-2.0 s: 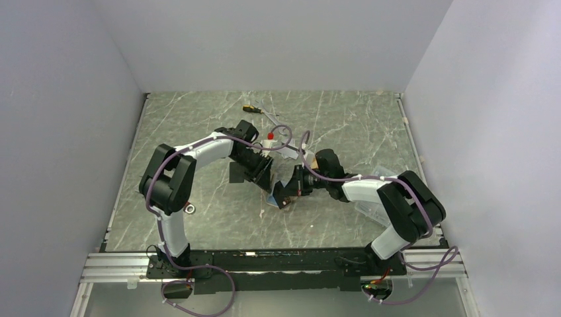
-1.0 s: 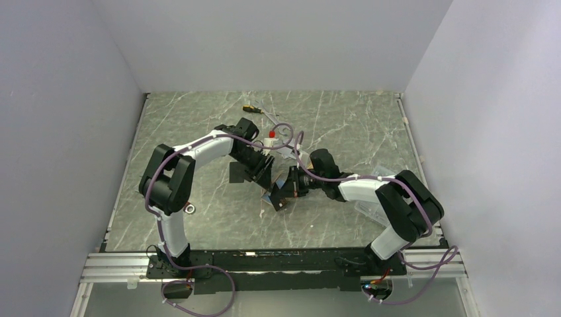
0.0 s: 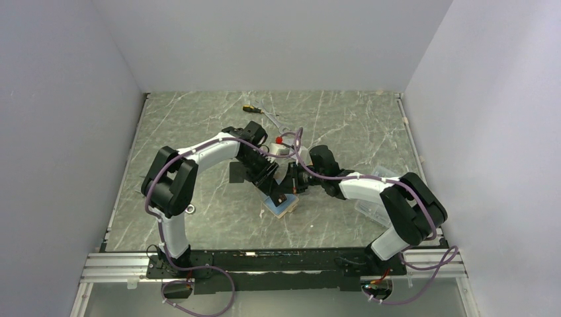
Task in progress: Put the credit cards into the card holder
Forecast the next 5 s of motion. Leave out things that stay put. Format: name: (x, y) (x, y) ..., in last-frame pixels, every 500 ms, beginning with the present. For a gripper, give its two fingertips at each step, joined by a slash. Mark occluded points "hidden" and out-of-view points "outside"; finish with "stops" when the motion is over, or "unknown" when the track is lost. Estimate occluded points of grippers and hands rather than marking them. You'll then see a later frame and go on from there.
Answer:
black credit card: (278, 194) (280, 192) (286, 200) (293, 210) (296, 212) stops
robot's right gripper: (275, 191)/(276, 191) (281, 189)/(281, 189) (288, 201)/(289, 201) (294, 208)/(294, 208) (297, 211)/(298, 211) (298, 213)/(298, 213) (297, 212)/(297, 212) (296, 209)/(297, 209) (299, 213)/(299, 213) stops

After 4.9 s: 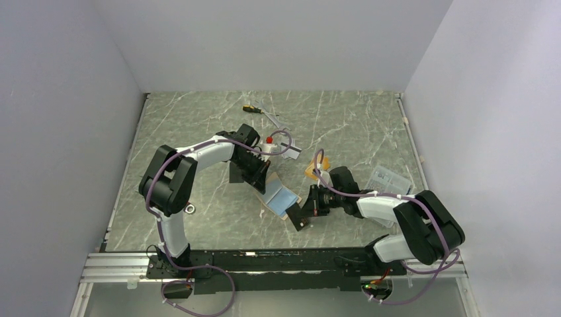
black credit card: (297, 216) (297, 213) (296, 209) (291, 203) (287, 199) (286, 197) (286, 197) (286, 198) (284, 200) (281, 202) (280, 204)
robot's right gripper: (298, 214)/(298, 214) (297, 210)/(298, 210) (296, 208)/(296, 208) (290, 199)/(290, 199) (288, 197)/(288, 197) (286, 196)/(286, 196) (286, 197)/(286, 197) (289, 194)/(289, 194) (281, 198)/(281, 198) (280, 197)/(280, 197) (279, 202)/(280, 202)

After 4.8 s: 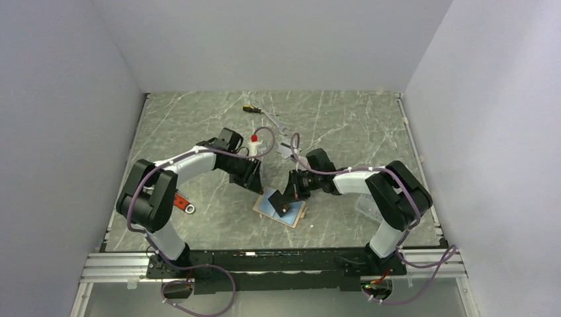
robot's left gripper: (260, 191)/(263, 193) (265, 202)/(264, 208) (262, 204)/(261, 209) (263, 206)/(263, 210) (262, 205)/(262, 212) (254, 198)/(253, 205) (259, 208)/(257, 215) (261, 211)/(259, 217) stops

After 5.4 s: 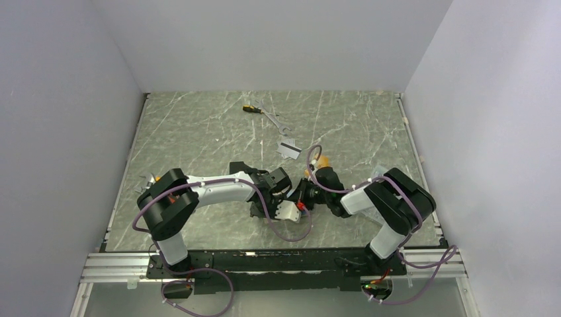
robot's left gripper: (262, 213)/(261, 217) (262, 214)/(261, 217) (262, 214)/(261, 217) (280, 215)/(279, 218) (279, 215)/(278, 218) (279, 216)/(278, 218) (272, 215)/(271, 218) stops
robot's right gripper: (283, 205)/(283, 205) (279, 203)/(290, 206) (277, 204)/(290, 206) (276, 202)/(290, 206) (283, 202)/(296, 206) (293, 203)/(301, 205) (294, 204)/(299, 205) (287, 207)/(292, 208) (295, 201)/(299, 202) (295, 199)/(296, 199) (287, 199)/(288, 199)

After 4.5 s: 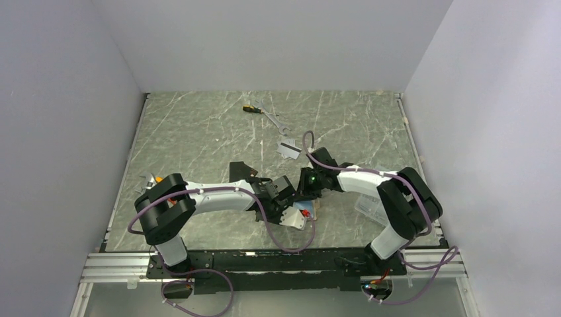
robot's left gripper: (269, 215)/(268, 218) (269, 215)/(268, 217) (268, 214)/(268, 215) (268, 213)/(267, 214) (267, 212)/(267, 214) (259, 209)/(259, 210) (261, 207)/(261, 208) (260, 203)/(260, 204) (261, 202)/(261, 203) (271, 204)/(270, 204) (271, 205)/(271, 206)
robot's right gripper: (294, 199)/(295, 199) (287, 199)/(289, 199) (289, 193)/(292, 193) (280, 194)/(289, 196) (276, 196)/(285, 197) (282, 194)/(290, 194) (275, 180)/(280, 180) (272, 188)/(275, 188) (276, 188)/(284, 188) (293, 193)/(299, 195) (290, 199)/(294, 201)

